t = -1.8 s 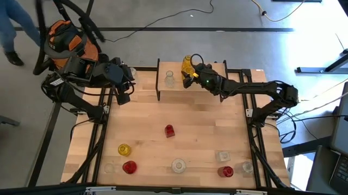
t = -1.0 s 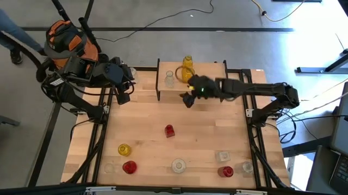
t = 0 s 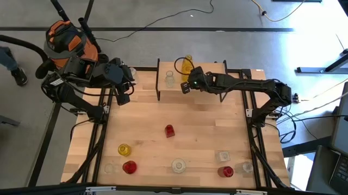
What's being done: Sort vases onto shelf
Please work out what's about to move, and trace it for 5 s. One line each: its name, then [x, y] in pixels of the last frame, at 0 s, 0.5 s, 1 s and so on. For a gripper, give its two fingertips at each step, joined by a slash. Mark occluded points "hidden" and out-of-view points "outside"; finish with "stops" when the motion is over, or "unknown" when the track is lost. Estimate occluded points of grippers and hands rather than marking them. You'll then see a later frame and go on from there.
robot's right gripper: [189, 80]/[189, 80] [189, 79]/[189, 79] [191, 81]/[191, 81] [179, 115]/[179, 114] [166, 132]/[170, 122] [164, 134]/[169, 123] [165, 130]/[166, 127] [167, 119]/[169, 116] [204, 91]/[207, 88] [208, 67]/[211, 64] [203, 63]/[205, 60]

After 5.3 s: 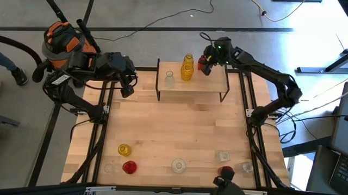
red cylindrical glass vase: [226, 172] [226, 172] [226, 172] [226, 172] [226, 172] [226, 172] [226, 172] [226, 172] [226, 172] [225, 171] [216, 160]
orange and black vacuum cleaner: [70, 49] [70, 49] [70, 49] [70, 49] [70, 49] [69, 49] [69, 49] [68, 49] [66, 50] [61, 53] [55, 57]
robot's right gripper: [199, 61]/[201, 58] [200, 60]/[204, 56] [199, 62]/[202, 58] [199, 62]/[203, 56] [202, 59]/[206, 53] [221, 115]/[222, 107] [230, 164]/[230, 155] [226, 177]/[227, 168] [228, 176]/[228, 167] [226, 174]/[227, 170] [216, 166]/[216, 162]

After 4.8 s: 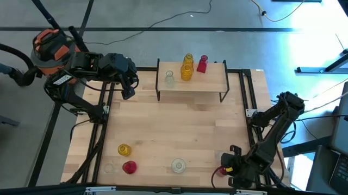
red cylindrical glass vase: [225, 171] [204, 142] [198, 100] [201, 69] [201, 71] [202, 73] stops
orange and black vacuum cleaner: [58, 55] [51, 59] [44, 64] [40, 66] stops
robot's left gripper: [138, 77]/[139, 80] [138, 77]/[139, 80] [137, 78]/[138, 81] [137, 78]/[138, 81] [137, 78]/[138, 80] [137, 78]/[138, 81] [137, 78]/[138, 81] [137, 78]/[138, 81] [137, 80]/[138, 83] [141, 91]/[141, 93] [141, 92]/[142, 94]
robot's right gripper: [223, 171]/[224, 167] [200, 149]/[200, 145] [195, 92]/[196, 89] [204, 70]/[205, 67] [199, 71]/[201, 68] [200, 70]/[203, 67] [200, 70]/[204, 65] [201, 65]/[205, 60] [215, 101]/[216, 94] [223, 148]/[223, 140] [225, 158]/[224, 150]

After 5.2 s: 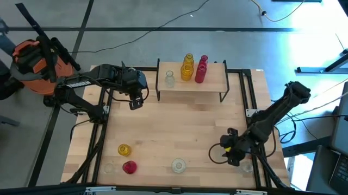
orange and black vacuum cleaner: [41, 67] [41, 67] [41, 67] [41, 67] [41, 67] [43, 66] [47, 65] [49, 64] [49, 64] [49, 64] [53, 63]
robot's right gripper: [223, 156]/[223, 148] [223, 161]/[222, 154] [222, 156]/[222, 152] [220, 148]/[220, 147] [219, 140]/[219, 139] [227, 153]/[228, 143] [224, 153]/[225, 147] [225, 154]/[225, 151] [221, 143]/[221, 142] [215, 138]/[216, 135] [207, 135]/[217, 132]

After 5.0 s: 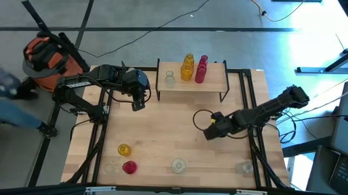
robot's left gripper: [145, 93]/[146, 96] [145, 96]/[145, 98] [146, 97]/[146, 100] [146, 98]/[146, 101] [146, 99]/[146, 102] [145, 101]/[145, 104] [146, 102]/[146, 105] [147, 104]/[146, 107] [148, 106]/[148, 109] [149, 106]/[149, 109] [151, 106]/[151, 109]
robot's right gripper: [207, 135]/[217, 132] [207, 139]/[218, 138] [211, 146]/[222, 147] [215, 149]/[227, 150] [215, 152]/[224, 152] [208, 150]/[215, 151] [214, 164]/[220, 161] [217, 164]/[223, 161] [212, 164]/[222, 158] [207, 154]/[216, 146] [209, 161]/[217, 151]

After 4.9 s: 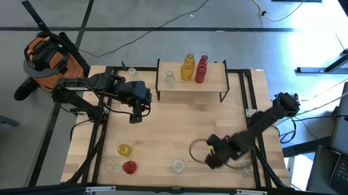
red cylindrical glass vase: [201, 74] [201, 74] [201, 74] [201, 74] [201, 74] [199, 75] [195, 78] stops
clear square glass vase: hidden hidden hidden hidden [220, 90] [219, 67] [214, 66] stops
robot's left gripper: [150, 106]/[150, 109] [151, 106]/[151, 109] [151, 107]/[151, 109] [152, 105]/[152, 108] [152, 100]/[153, 103] [152, 99]/[153, 102] stops
robot's right gripper: [208, 159]/[216, 150] [210, 164]/[218, 155] [206, 156]/[211, 151] [197, 133]/[203, 128] [218, 83]/[225, 80] [216, 62]/[223, 62] [211, 66]/[217, 65] [211, 66]/[220, 64] [211, 67]/[221, 65] [212, 62]/[221, 62] [207, 48]/[215, 48]

